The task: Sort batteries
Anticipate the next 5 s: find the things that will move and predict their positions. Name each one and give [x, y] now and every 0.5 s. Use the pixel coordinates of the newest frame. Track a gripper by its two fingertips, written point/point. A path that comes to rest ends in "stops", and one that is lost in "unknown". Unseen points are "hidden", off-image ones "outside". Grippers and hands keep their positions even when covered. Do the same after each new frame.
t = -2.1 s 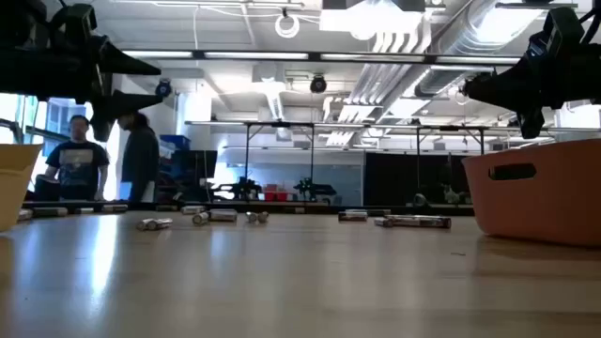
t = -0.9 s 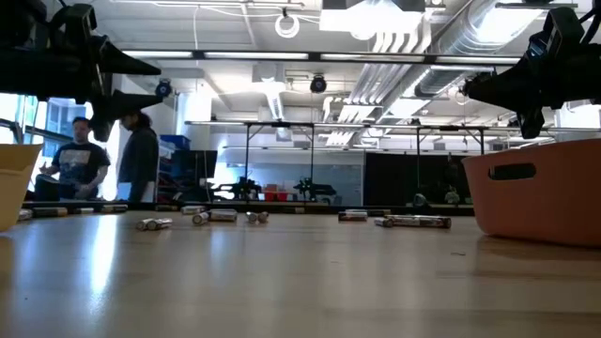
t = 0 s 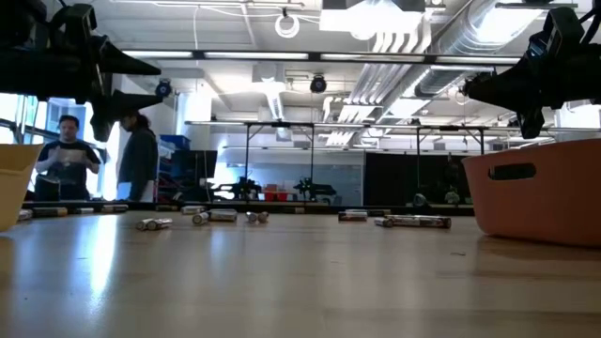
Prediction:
robot's left gripper: [163, 101]/[162, 77] [163, 101]/[162, 77] [163, 101]/[162, 77] [163, 96]/[162, 71] [160, 74]/[158, 48] [194, 41]/[194, 14] [208, 94]/[217, 79] [208, 95]/[218, 79] [210, 106]/[220, 92] [220, 71]/[228, 57] [225, 55]/[233, 41]
robot's right gripper: [468, 93]/[468, 95] [468, 93]/[468, 95] [472, 44]/[472, 46] [446, 29]/[446, 30] [442, 87]/[442, 88] [433, 134]/[433, 134] [439, 173]/[445, 175] [431, 204]/[458, 207] [446, 238]/[464, 237] [448, 199]/[450, 199] [487, 126]/[489, 128]

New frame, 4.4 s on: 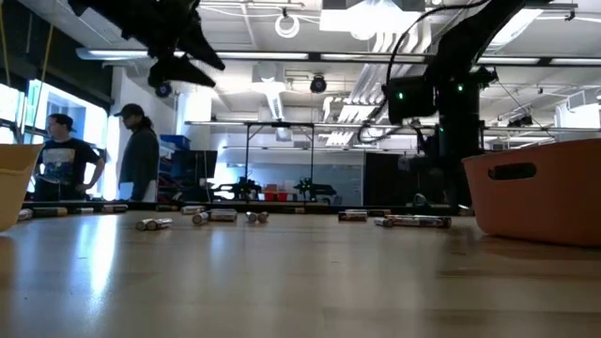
silver and black battery: [427, 218] [427, 218] [427, 218] [427, 218] [423, 217] [421, 201] [432, 160] [503, 130] hidden hidden hidden
robot's left gripper: [216, 84]/[225, 69] [225, 53]/[233, 39] [226, 56]/[234, 43] [225, 57]/[234, 43] [226, 57]/[234, 42] [225, 56]/[233, 43] [224, 56]/[233, 44] [223, 58]/[232, 46] [223, 58]/[232, 46] [222, 60]/[233, 45] [225, 58]/[235, 40]
robot's right gripper: [453, 211]/[455, 211] [460, 140]/[462, 141] [547, 158]/[565, 162] [445, 145]/[475, 155] [405, 218]/[431, 223] [410, 225]/[430, 227] [423, 191]/[425, 192] [551, 139]/[553, 139] [518, 142]/[549, 152] [380, 186]/[399, 193] [359, 200]/[378, 203]

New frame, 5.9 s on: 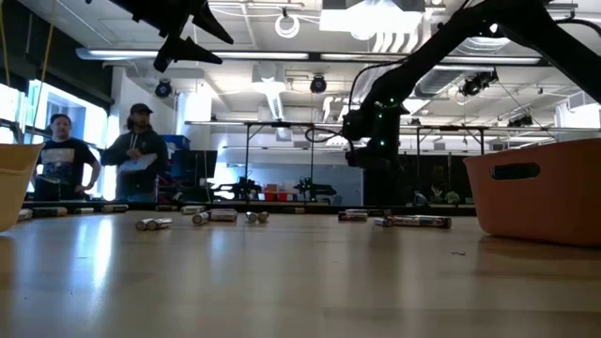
black and copper battery: [378, 212] [394, 180] [409, 147] [422, 121] hidden hidden hidden hidden hidden hidden hidden
dark battery: [354, 215] [354, 215] [354, 215] [354, 215] [354, 215] [354, 215] [354, 215] [354, 215] [356, 214] [370, 157] hidden
robot's left gripper: [222, 62]/[233, 45] [222, 63]/[233, 45] [225, 61]/[234, 42] [227, 56]/[235, 39] [233, 42]/[240, 25] [233, 42]/[240, 25] [232, 43]/[240, 25] [232, 44]/[240, 26] [232, 45]/[239, 26] [235, 32]/[242, 14] [235, 32]/[242, 15]
robot's right gripper: [377, 207]/[383, 207] [387, 225]/[388, 225] [388, 172]/[389, 172] [494, 121]/[494, 122] outside [408, 117]/[428, 129] [353, 179]/[357, 179] [363, 213]/[361, 211] [361, 218]/[361, 216] [374, 166]/[375, 167] [467, 102]/[467, 104]

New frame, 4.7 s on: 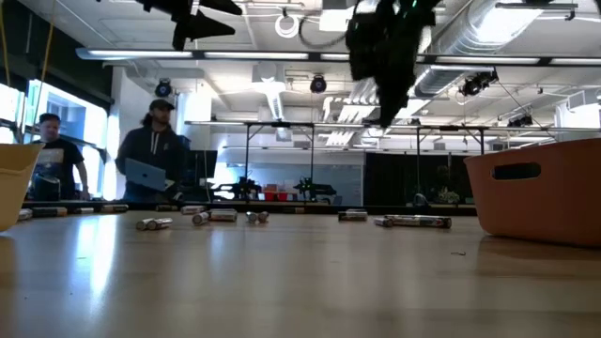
robot's left gripper: [235, 32]/[242, 15] [238, 31]/[243, 13] [256, 41]/[260, 23] [253, 22]/[260, 7] [253, 26]/[260, 9] [253, 27]/[260, 9] [252, 29]/[259, 12] [254, 38]/[260, 20] [270, 67]/[275, 49] [226, 132]/[231, 119] [173, 221]/[196, 221]
robot's right gripper: [384, 120]/[384, 121] [546, 114]/[546, 116] outside [382, 130]/[392, 139] [363, 196]/[360, 194] [357, 219]/[354, 218] [356, 197]/[356, 197] [380, 105]/[380, 106] [549, 132]/[549, 134] [556, 165]/[571, 177] [484, 160]/[503, 172]

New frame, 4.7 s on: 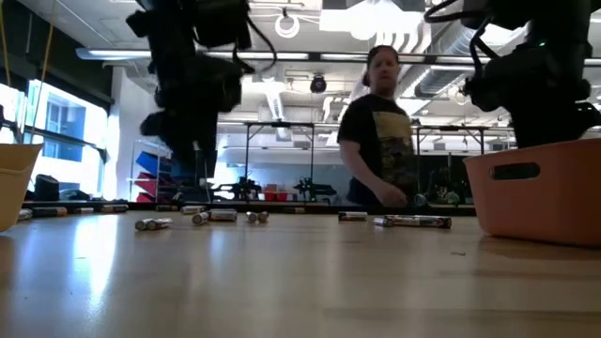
silver AA battery: [202, 218] [197, 217] [194, 217] [199, 218] [190, 219] [182, 223] [129, 225] [39, 235] [9, 254] hidden hidden
robot's left gripper: [192, 176]/[209, 167] [173, 226]/[196, 227] [182, 179]/[205, 174] [196, 221]/[221, 219] [174, 225]/[196, 225] [170, 231]/[180, 231] [183, 125]/[183, 125] outside [13, 81]/outside outside outside
robot's right gripper: [523, 168]/[542, 177] [478, 157]/[496, 170] [470, 155]/[487, 168] [452, 154]/[471, 167] [447, 152]/[466, 166] [446, 152]/[465, 166] [445, 151]/[465, 165] [436, 150]/[456, 163] [429, 139]/[445, 157] [469, 108]/[491, 140] [487, 97]/[515, 132]

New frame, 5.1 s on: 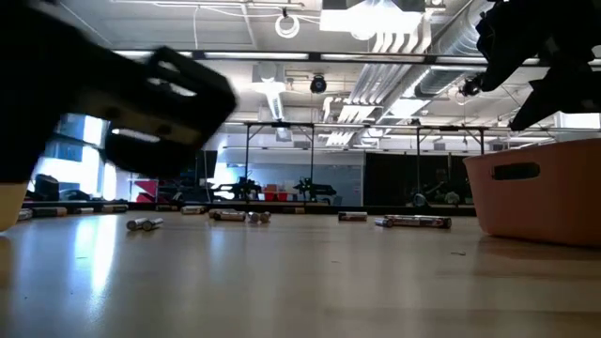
silver AA battery: hidden hidden hidden hidden hidden [0, 296] hidden hidden hidden [143, 92] hidden
robot's left gripper: outside outside [40, 144]/outside outside outside outside outside outside outside [205, 72]/[198, 68] outside
robot's right gripper: [486, 97]/[514, 132] [480, 97]/[506, 131] [478, 98]/[503, 132] [484, 126]/[511, 157] [491, 103]/[517, 140] [485, 88]/[508, 126] [477, 88]/[499, 126] [477, 91]/[501, 128] [474, 91]/[498, 127] stops

